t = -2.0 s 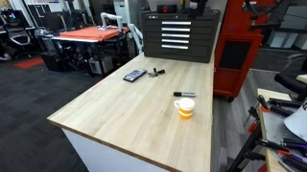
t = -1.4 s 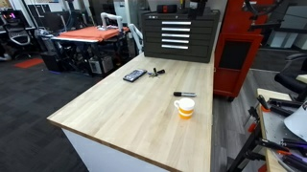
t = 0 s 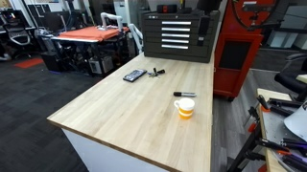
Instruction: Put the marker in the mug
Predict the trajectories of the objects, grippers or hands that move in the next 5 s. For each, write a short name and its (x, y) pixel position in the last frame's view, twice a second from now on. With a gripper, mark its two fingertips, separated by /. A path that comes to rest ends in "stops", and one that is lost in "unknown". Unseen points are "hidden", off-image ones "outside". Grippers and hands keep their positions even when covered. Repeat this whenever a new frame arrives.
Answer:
gripper: (200, 38)/(199, 45) (201, 39)/(200, 46) (196, 43)/(195, 51) (189, 52)/(189, 61) (186, 63)/(187, 72) (188, 72)/(189, 81) (191, 79)/(192, 87) (193, 81)/(193, 89) (193, 83)/(194, 91) (192, 86)/(193, 94) (191, 89)/(192, 97)

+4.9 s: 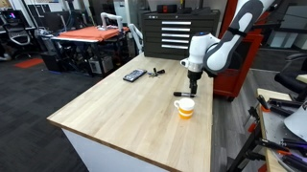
grey marker with black cap: (185, 94) (184, 94) (184, 94) (182, 90) (183, 83) (185, 76) (187, 80) (189, 84) (192, 86) (196, 88) (195, 91)
gripper: (191, 88)/(192, 97) (191, 91)/(192, 98) (190, 93)/(190, 96) (187, 90)/(187, 92) (188, 81)/(189, 83) (190, 74)/(192, 75) (192, 77)/(194, 78) (193, 78)/(196, 79) (197, 79)/(200, 80) (199, 80)/(203, 81) (198, 84)/(202, 85)

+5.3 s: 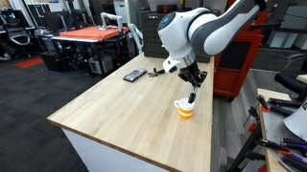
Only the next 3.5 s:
grey marker with black cap: (194, 93) (191, 95) (191, 96) (189, 97) (189, 97) (187, 100) stops
gripper: (194, 85)/(198, 86) (190, 86)/(195, 86) (188, 87)/(193, 87) (186, 88)/(190, 88) (185, 88)/(190, 87) (182, 88)/(191, 87) (177, 87)/(194, 85) unknown

